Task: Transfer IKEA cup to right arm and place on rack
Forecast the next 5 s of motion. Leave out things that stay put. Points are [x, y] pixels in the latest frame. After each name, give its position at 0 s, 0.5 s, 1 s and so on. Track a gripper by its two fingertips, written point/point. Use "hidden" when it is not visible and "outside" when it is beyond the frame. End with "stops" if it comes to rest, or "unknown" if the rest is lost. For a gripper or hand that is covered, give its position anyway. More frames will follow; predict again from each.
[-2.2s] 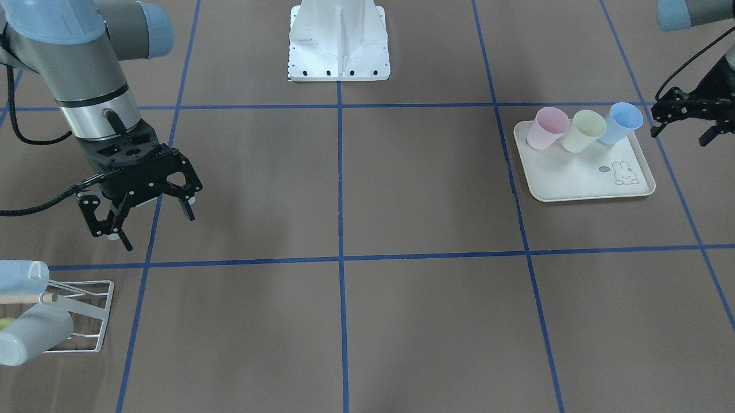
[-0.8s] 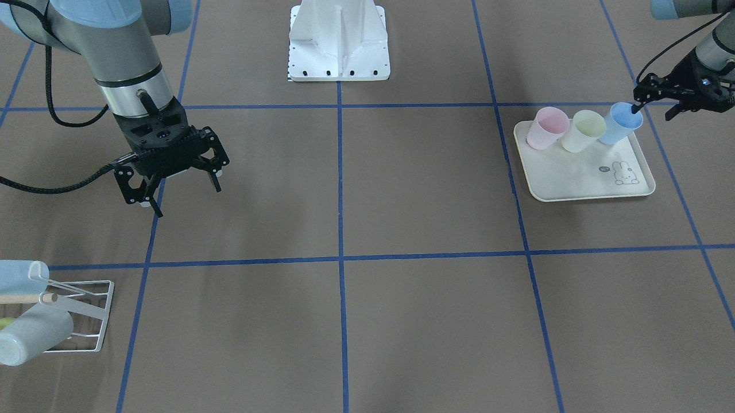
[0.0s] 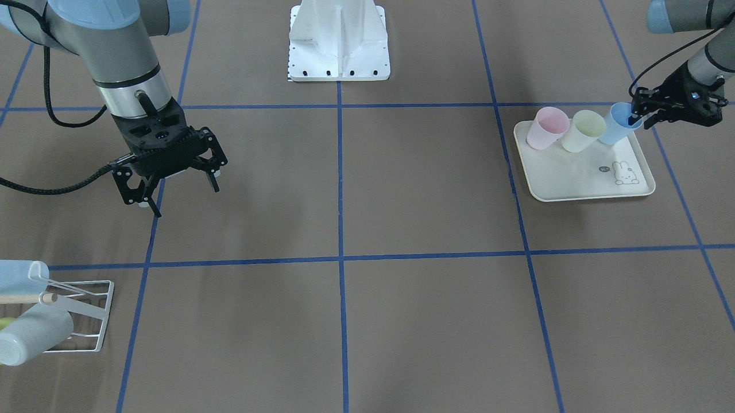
light blue cup: [620, 123] [629, 137] [638, 152] [647, 167] [606, 160] [562, 151] [520, 102] [492, 84] [467, 72] [448, 67] [443, 68]
robot's left gripper: [646, 126]/[632, 122] [633, 123]/[632, 123] [655, 131]/[654, 131] [671, 162]/[670, 161] [630, 174]/[629, 174] [581, 145]/[580, 145] [540, 97]/[539, 97] [517, 75]/[516, 75] [490, 70]/[490, 70] [473, 66]/[472, 65] [467, 66]/[466, 66]
robot's right gripper: [214, 190]/[162, 213] [214, 190]/[162, 213] [218, 189]/[166, 213] [239, 185]/[189, 212] [282, 175]/[234, 208] [341, 169]/[293, 201] [382, 143]/[344, 176] [407, 117]/[377, 149] [425, 97]/[397, 127] [428, 92]/[401, 120] [435, 83]/[408, 111]

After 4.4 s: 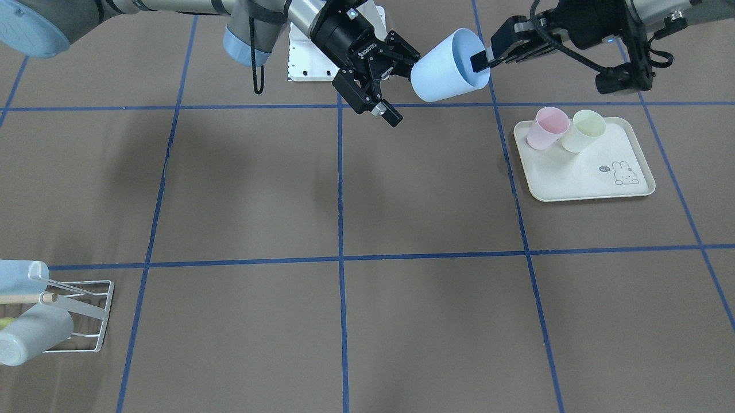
light blue cup: [449, 67] [444, 67] [439, 68] [436, 68] [434, 68] [434, 68] [434, 68] [434, 68] [433, 68] [432, 68] [407, 88]
robot's left gripper: [474, 66]/[473, 66] [468, 66]/[467, 66] [461, 68]/[460, 68] [459, 68]/[458, 68] [457, 68]/[456, 68] [456, 68]/[455, 68] [456, 68]/[455, 68] [456, 68]/[455, 68] [456, 68]/[455, 68] [471, 70]/[448, 66] [516, 80]/[483, 72]
robot's right gripper: [428, 93]/[400, 121] [434, 84]/[408, 112] [437, 80]/[410, 107] [439, 81]/[413, 106] [439, 80]/[414, 105] [439, 80]/[414, 104] [440, 77]/[414, 101] [439, 76]/[415, 99] [438, 80]/[416, 100] [436, 83]/[416, 101] [417, 86]/[395, 102]

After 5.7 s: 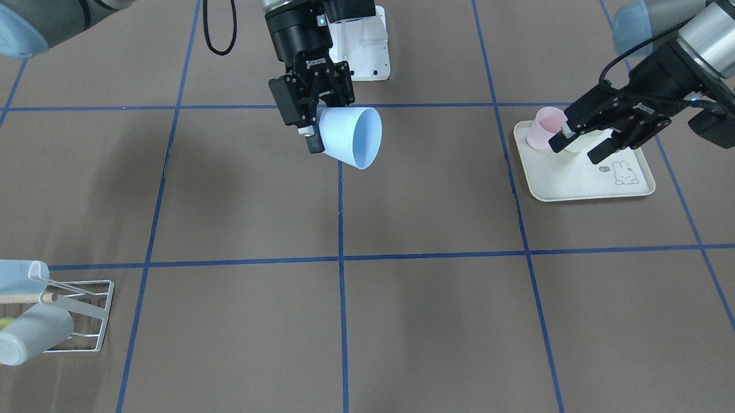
light blue cup: [349, 135] [220, 167] [99, 197] hidden hidden hidden hidden hidden hidden hidden hidden
robot's left gripper: [586, 158]/[550, 146] [648, 184]/[604, 169] [687, 184]/[638, 169] [687, 178]/[638, 163] stops
robot's right gripper: [346, 138]/[322, 150] [238, 175]/[214, 193] [76, 192]/[54, 214] outside outside outside outside outside outside outside outside

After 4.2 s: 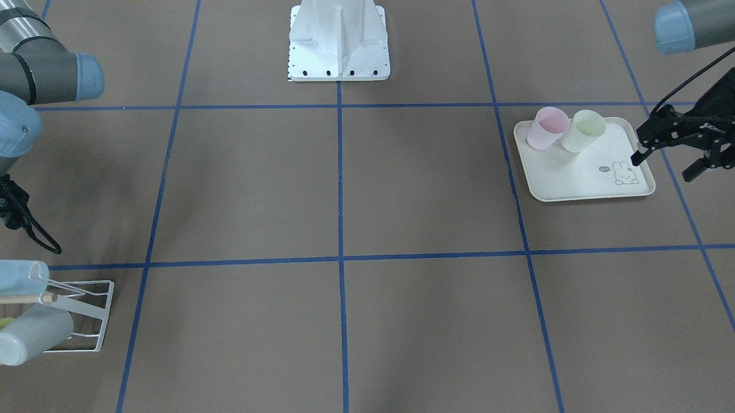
light blue cup: hidden hidden hidden hidden hidden hidden hidden [22, 257] [28, 225] [33, 193] [38, 161]

